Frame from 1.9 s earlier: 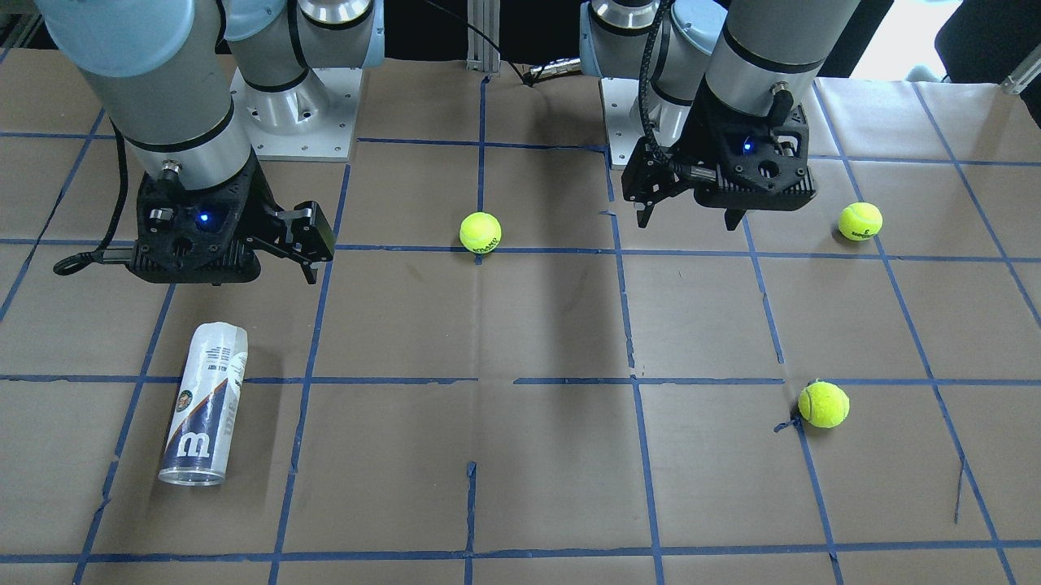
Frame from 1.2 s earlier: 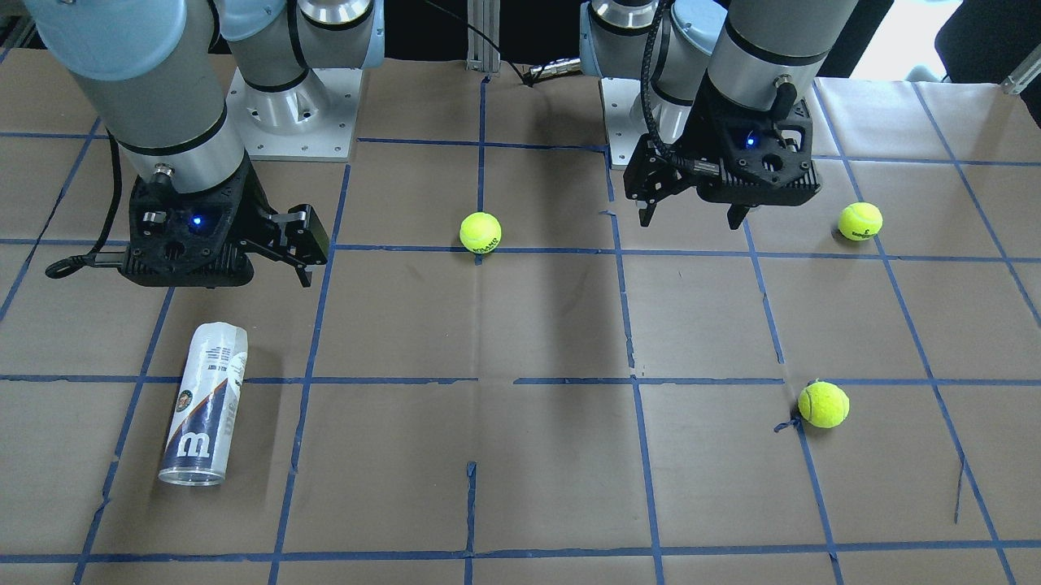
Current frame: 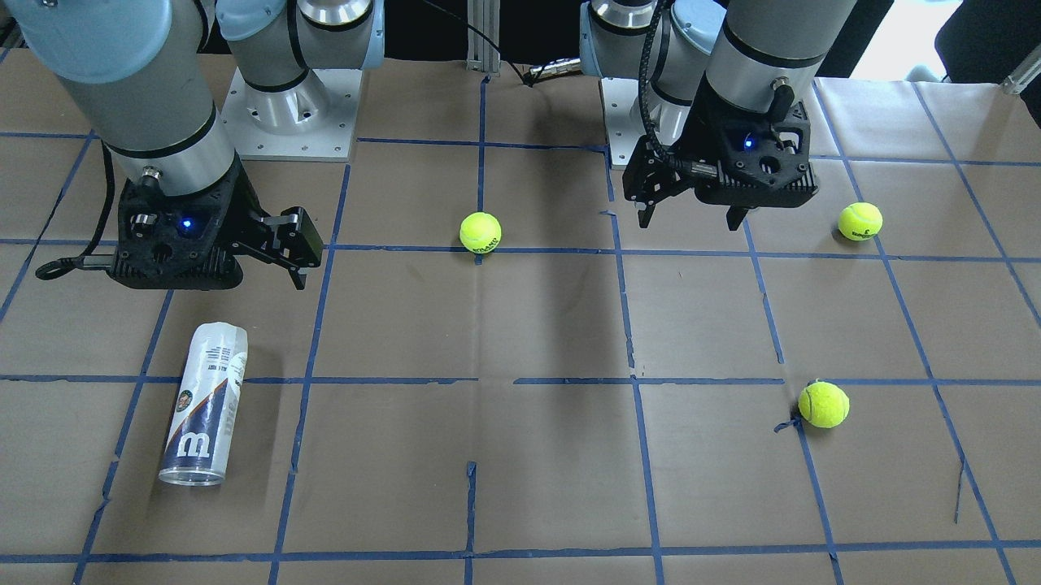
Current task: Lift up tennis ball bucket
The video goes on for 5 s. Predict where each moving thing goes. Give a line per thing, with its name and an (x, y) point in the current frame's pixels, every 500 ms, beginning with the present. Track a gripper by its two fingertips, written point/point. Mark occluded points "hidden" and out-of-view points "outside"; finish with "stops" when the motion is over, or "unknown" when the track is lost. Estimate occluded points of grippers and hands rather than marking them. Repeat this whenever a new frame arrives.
white and blue tennis ball can: (205, 405) (205, 405) (205, 405) (205, 405) (205, 405) (205, 405) (202, 409) (199, 412) (280, 434) (383, 459) (493, 446)
robot's right gripper: (296, 280)/(209, 280) (297, 281)/(210, 281) (271, 291)/(184, 291) (223, 341)/(143, 345) (219, 371)/(145, 374) (226, 392)/(157, 394) (236, 393)/(172, 395) (228, 397)/(183, 399) (272, 412)/(229, 428) (411, 430)/(382, 468) (492, 428)/(489, 469)

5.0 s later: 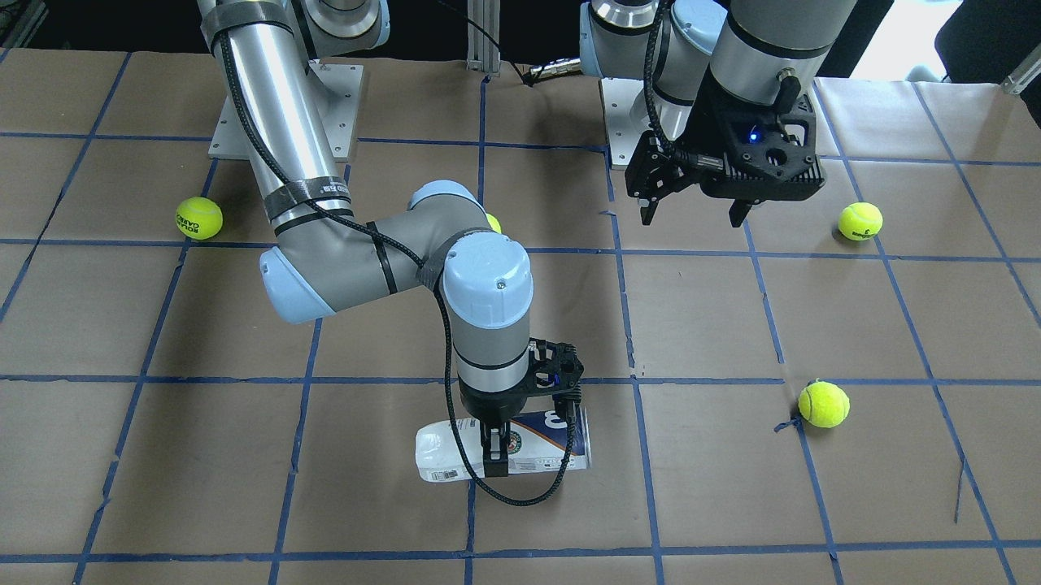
white and blue tennis ball can: (503, 445) (489, 457) (475, 468) (478, 469) (481, 471) (481, 471) (481, 471) (481, 471) (478, 467) (494, 456) (521, 442)
robot's left gripper: (728, 222)/(647, 220) (728, 222)/(648, 220) (728, 232)/(648, 231) (734, 348)/(665, 352) (689, 495)/(632, 500) (607, 506)/(565, 508) (581, 481)/(543, 483) (555, 468)/(521, 466) (537, 461)/(522, 460) (540, 440)/(538, 440) (535, 407)/(531, 407)
robot's right gripper: (492, 428)/(490, 470) (472, 435)/(477, 477) (446, 433)/(448, 491) (443, 435)/(442, 498) (379, 428)/(339, 496) (305, 348)/(218, 386) (294, 261)/(204, 272) (288, 245)/(200, 251) stops

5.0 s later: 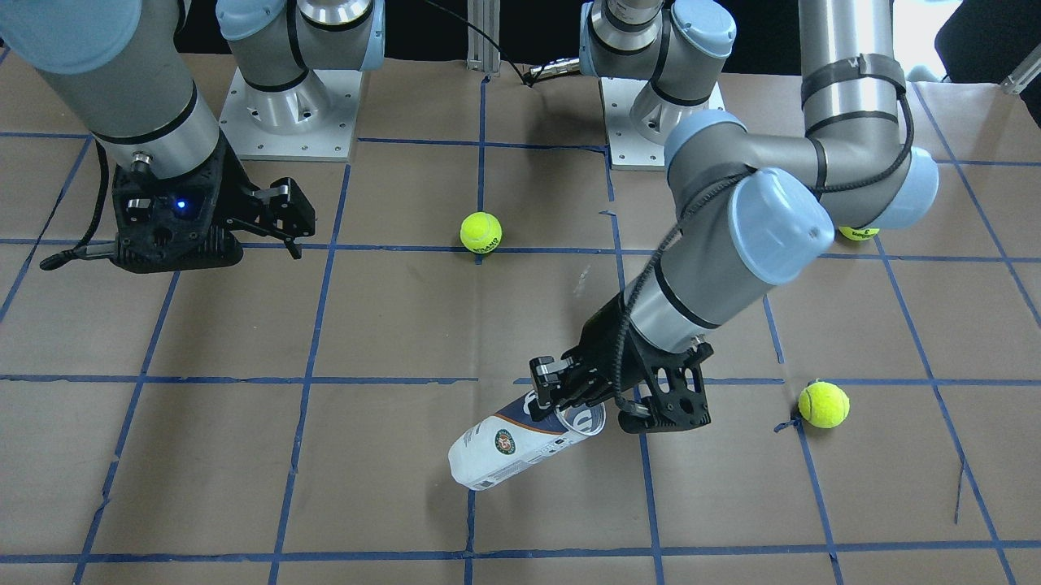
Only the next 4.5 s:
white and blue tennis ball can: (524, 440) (544, 444) (565, 448) (582, 442) (588, 432) stops
robot's left gripper: (536, 405)/(532, 405) (550, 409)/(545, 409) (550, 427)/(546, 426) (556, 424)/(544, 422) (589, 395)/(523, 387) (639, 283)/(570, 276) (683, 239)/(615, 233) (706, 240)/(626, 234) (727, 236)/(644, 232) (725, 226)/(645, 224)

